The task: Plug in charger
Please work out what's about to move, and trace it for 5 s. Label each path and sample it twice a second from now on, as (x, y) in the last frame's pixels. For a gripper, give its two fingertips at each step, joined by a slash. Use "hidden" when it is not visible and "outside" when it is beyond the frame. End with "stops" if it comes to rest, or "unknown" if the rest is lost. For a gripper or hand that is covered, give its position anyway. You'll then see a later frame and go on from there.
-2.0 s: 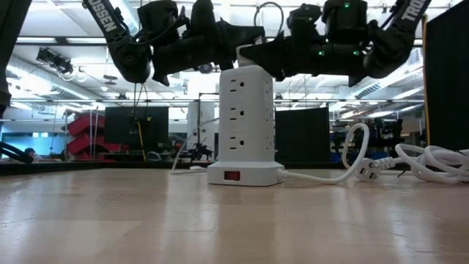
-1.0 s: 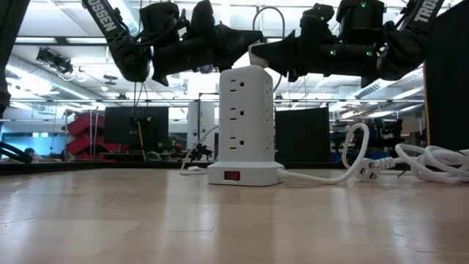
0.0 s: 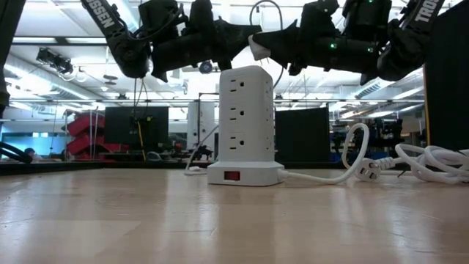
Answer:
robot's left gripper: (263, 42)/(263, 42) (260, 42)/(260, 34) (256, 39)/(256, 31) (258, 39)/(258, 39) (259, 37)/(259, 37) (260, 34)/(260, 34) (260, 35)/(260, 35) (256, 51)/(254, 45) (253, 44)/(248, 33) (253, 42)/(245, 32) (255, 42)/(248, 38)
robot's right gripper: (254, 35)/(254, 40) (253, 46)/(254, 50) (252, 48)/(253, 53) (252, 49)/(253, 54) (255, 37)/(255, 42) (254, 32)/(254, 38) (253, 31)/(253, 37) (252, 48)/(253, 53) (253, 46)/(253, 51) (253, 38)/(252, 45) (252, 37)/(249, 46)

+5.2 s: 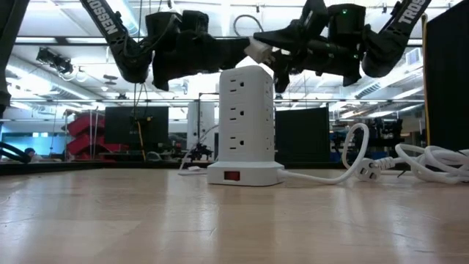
white charger with cable: (258, 50) (259, 60) (259, 64) hidden hidden (213, 69) stops
robot's left gripper: (257, 42)/(248, 39) (259, 54)/(251, 55) (261, 54)/(254, 56) (267, 68)/(262, 72) (266, 74)/(264, 78) (236, 68)/(233, 68) (228, 62)/(224, 61) (228, 65)/(225, 64) (228, 67)/(225, 66) (227, 68)/(224, 67) (225, 72)/(222, 71)
robot's right gripper: (253, 40)/(249, 50) (250, 54)/(248, 64) (250, 58)/(248, 69) (245, 67)/(244, 78) (246, 72)/(245, 82) (254, 50)/(245, 65) (267, 76)/(252, 90) (281, 75)/(259, 96) (284, 81)/(262, 100) (276, 90)/(244, 115) (259, 108)/(231, 127)

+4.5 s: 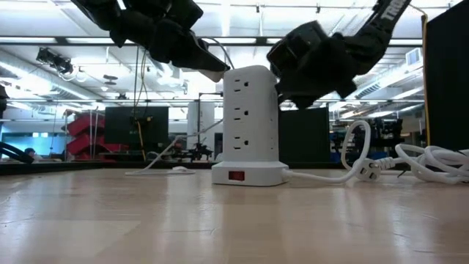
white charger with cable: (213, 70) (214, 69) (214, 68) (215, 67) (220, 59) (222, 47) (199, 52) (210, 63) (220, 60) (230, 57) (232, 51)
white power strip tower: (251, 127) (242, 125) (234, 123) (225, 121) (256, 95) (259, 85) (258, 86) (257, 90) (258, 94) (258, 99) (259, 91)
robot's left gripper: (227, 68)/(224, 67) (225, 72)/(222, 71) (226, 70)/(222, 69) (230, 64)/(227, 64) (234, 52)/(231, 55) (239, 49)/(238, 53) (189, 39)/(195, 43) (228, 59)/(228, 61) (244, 56)/(242, 61) (245, 46)/(242, 51) (246, 42)/(243, 46)
robot's right gripper: (276, 90)/(244, 115) (259, 108)/(231, 127) (232, 109)/(217, 123) (225, 111)/(217, 124) (261, 79)/(250, 98) (267, 66)/(254, 86) (266, 68)/(254, 89) (264, 70)/(253, 90) (263, 72)/(253, 95) (261, 83)/(252, 105) (267, 70)/(254, 93)

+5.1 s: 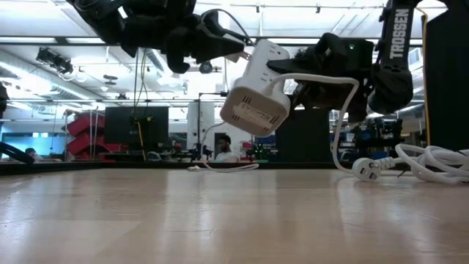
white charger with cable: (232, 49) (231, 41) (230, 50) (230, 39) (231, 41) (227, 43) (223, 45) (218, 59) (216, 64) (214, 68) (212, 69)
white power strip tower: (259, 89) (248, 78) (254, 86) (241, 74) (236, 73) (236, 73) (237, 75) (237, 89) (235, 95) (233, 101) (229, 103)
robot's left gripper: (246, 39)/(243, 43) (246, 36)/(243, 40) (244, 44)/(240, 48) (244, 38)/(240, 42) (247, 44)/(242, 47) (237, 38)/(233, 40) (235, 41)/(231, 45) (231, 54)/(227, 57) (227, 62)/(223, 66) (226, 65)/(221, 68) (222, 72)/(218, 76)
robot's right gripper: (267, 68)/(253, 91) (259, 56)/(246, 81) (263, 60)/(248, 87) (252, 47)/(237, 74) (250, 49)/(237, 75) (250, 48)/(237, 73) (251, 53)/(237, 79) (249, 68)/(238, 94) (243, 78)/(234, 105) (243, 77)/(234, 104) (231, 82)/(225, 108)

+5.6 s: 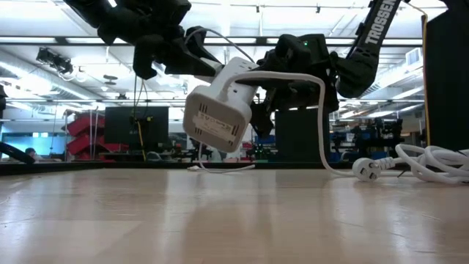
white charger with cable: (210, 71) (213, 75) (217, 81) (226, 86) (238, 89) (242, 86) (244, 84) (244, 89) (242, 95) (242, 117) (242, 159)
white power strip tower: (224, 105) (225, 111) (229, 118) (241, 125) (259, 130) (264, 125) (267, 123) (273, 126) (279, 130) (283, 131) (284, 131)
robot's left gripper: (221, 72)/(215, 75) (225, 81)/(219, 83) (229, 80)/(223, 84) (238, 87)/(233, 95) (251, 94)/(246, 104) (254, 92)/(250, 103) (257, 86)/(253, 96) (256, 87)/(252, 98) (254, 95)/(249, 105) (254, 95)/(249, 105) (248, 106)/(247, 108)
robot's right gripper: (232, 82)/(225, 107) (236, 86)/(227, 112) (237, 99)/(230, 121) (249, 109)/(244, 126) (260, 125)/(255, 132) (266, 116)/(261, 123) (269, 115)/(262, 123) (275, 122)/(271, 127) (266, 110)/(262, 120) (280, 113)/(274, 122) (287, 106)/(280, 114)

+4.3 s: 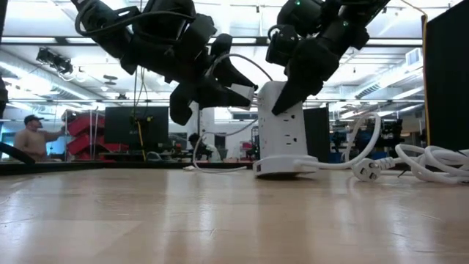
white charger with cable: (241, 96) (244, 149) (236, 158) (208, 134) (209, 121) (218, 114) (208, 113) (203, 103) (204, 87) (207, 77) (215, 72)
robot's left gripper: (254, 94)/(249, 105) (249, 104)/(246, 111) (245, 99)/(245, 99) (231, 46)/(231, 46) (231, 38)/(231, 38) (231, 26)/(231, 26) (231, 25)/(231, 25) (233, 21)/(233, 21) outside outside outside
robot's right gripper: (274, 114)/(269, 123) (288, 108)/(281, 116) (287, 107)/(280, 114) (292, 108)/(285, 115) (277, 49)/(272, 62) (210, 34)/(209, 50) (222, 91)/(232, 92) (221, 76)/(226, 85) (220, 77)/(223, 86) (217, 58)/(216, 73) (215, 59)/(216, 72)

